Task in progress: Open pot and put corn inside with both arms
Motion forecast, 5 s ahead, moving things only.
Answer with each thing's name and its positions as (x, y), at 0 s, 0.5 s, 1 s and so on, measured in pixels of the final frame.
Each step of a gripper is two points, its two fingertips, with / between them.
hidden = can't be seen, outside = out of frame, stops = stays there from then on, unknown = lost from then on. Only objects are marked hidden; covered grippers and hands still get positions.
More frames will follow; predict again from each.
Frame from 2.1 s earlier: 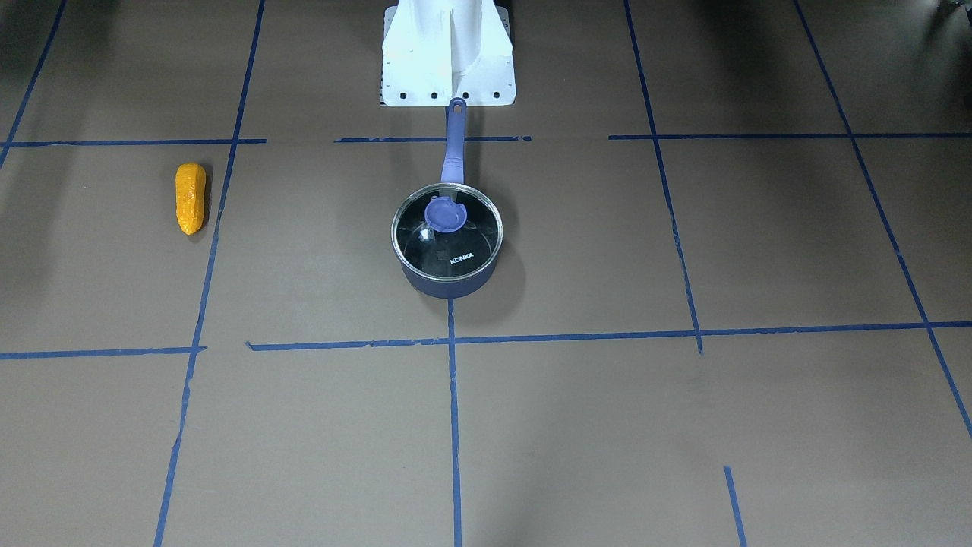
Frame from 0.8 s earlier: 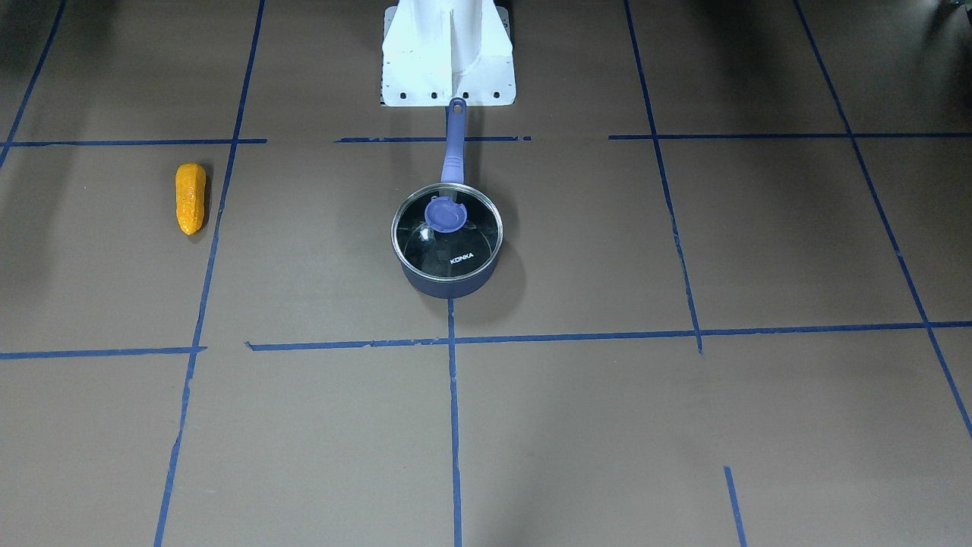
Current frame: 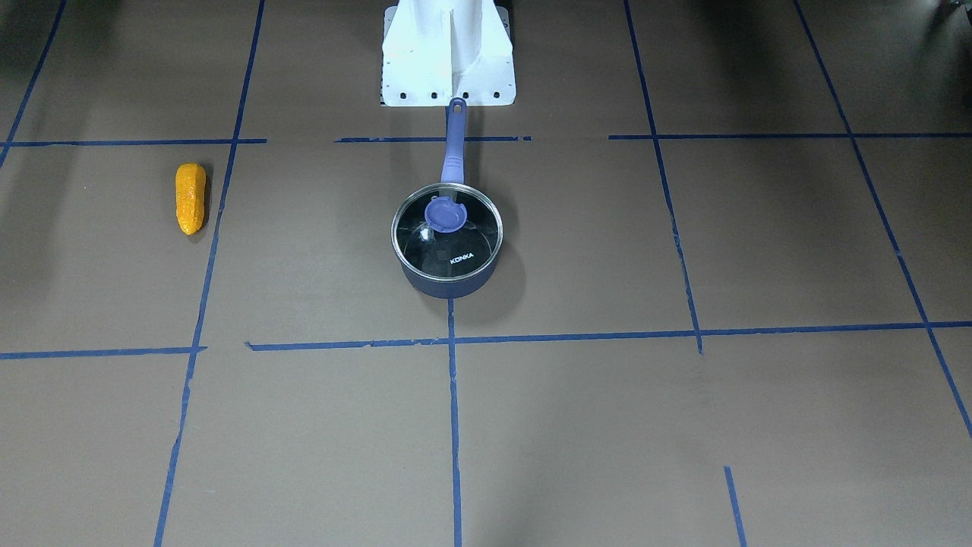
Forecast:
glass lid with blue knob: (447, 231) (447, 231) (447, 231) (447, 231) (447, 231) (447, 231) (447, 231) (445, 230) (443, 229) (507, 230) (571, 231)
robot's left gripper: outside/(964, 102) outside/(963, 101) outside/(949, 102) (894, 140)/(841, 130) (637, 161)/(579, 152) (515, 203)/(457, 187) (480, 224)/(424, 207) (473, 231)/(420, 215) (462, 225)/(424, 216) (517, 193)/(475, 183) (630, 191)/(591, 186)

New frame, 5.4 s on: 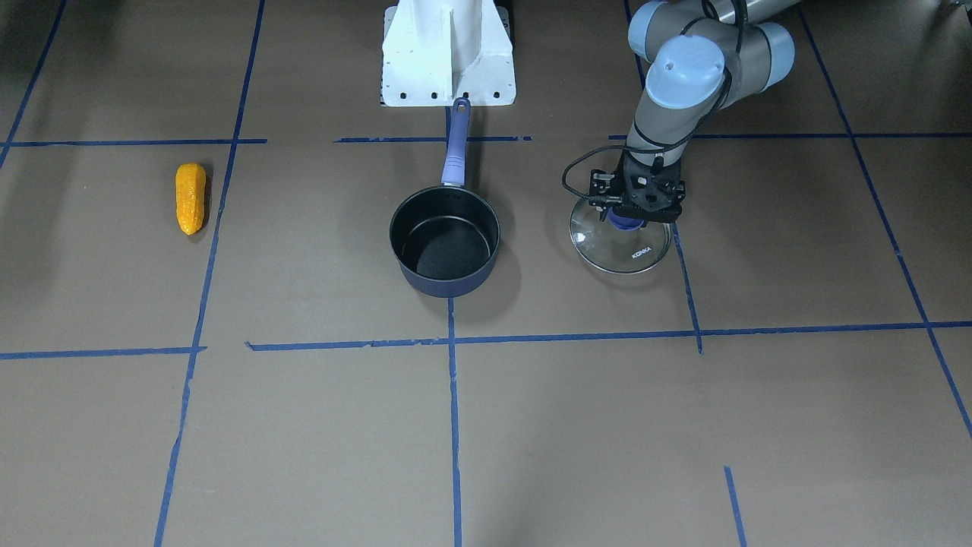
yellow corn cob: (190, 198) (190, 198) (190, 198) (190, 198) (190, 198) (195, 198) (199, 198) (263, 193) (392, 192) (429, 216) (445, 229)
robot's left gripper: (639, 224)/(603, 219) (638, 225)/(603, 220) (674, 212)/(623, 205) (766, 169)/(713, 165) (782, 162)/(729, 160) (783, 161)/(729, 160) (782, 159)/(728, 157) (781, 150)/(727, 148) stops
robot's right gripper: outside outside outside (78, 194)/(28, 201) (189, 203)/(139, 208) (215, 202)/(167, 207) (211, 206)/(190, 208) (297, 194)/(276, 199) (434, 196)/(412, 197) (464, 225)/(442, 224) (469, 223)/(423, 220)

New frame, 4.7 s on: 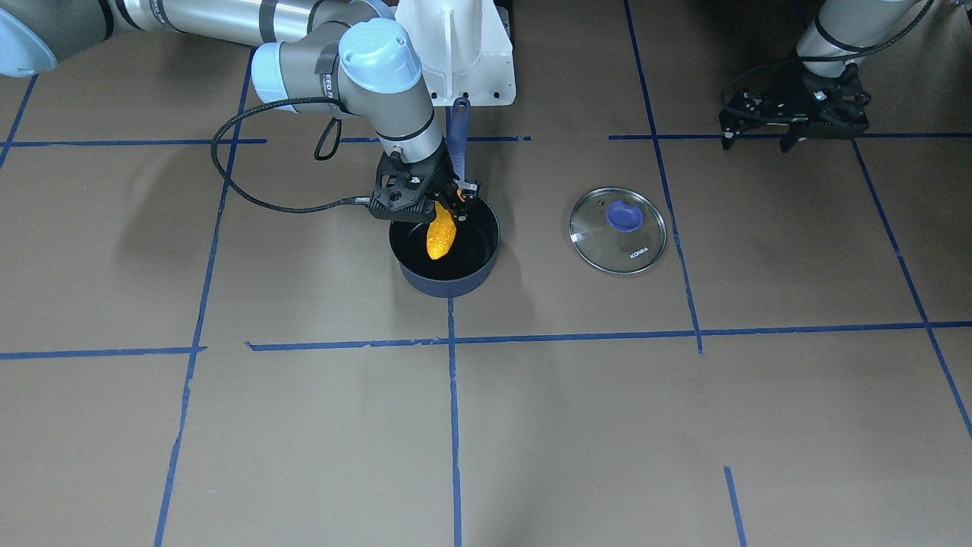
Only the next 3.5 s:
yellow corn cob: (443, 225) (446, 232) (449, 239) stops
robot's left gripper: (778, 148)/(725, 147) (784, 148)/(730, 145) (857, 148)/(800, 141) outside/(946, 110) outside/(970, 103) outside stops
robot's right gripper: (466, 228)/(442, 226) (437, 217)/(384, 212) (199, 211)/(143, 213) outside outside stops

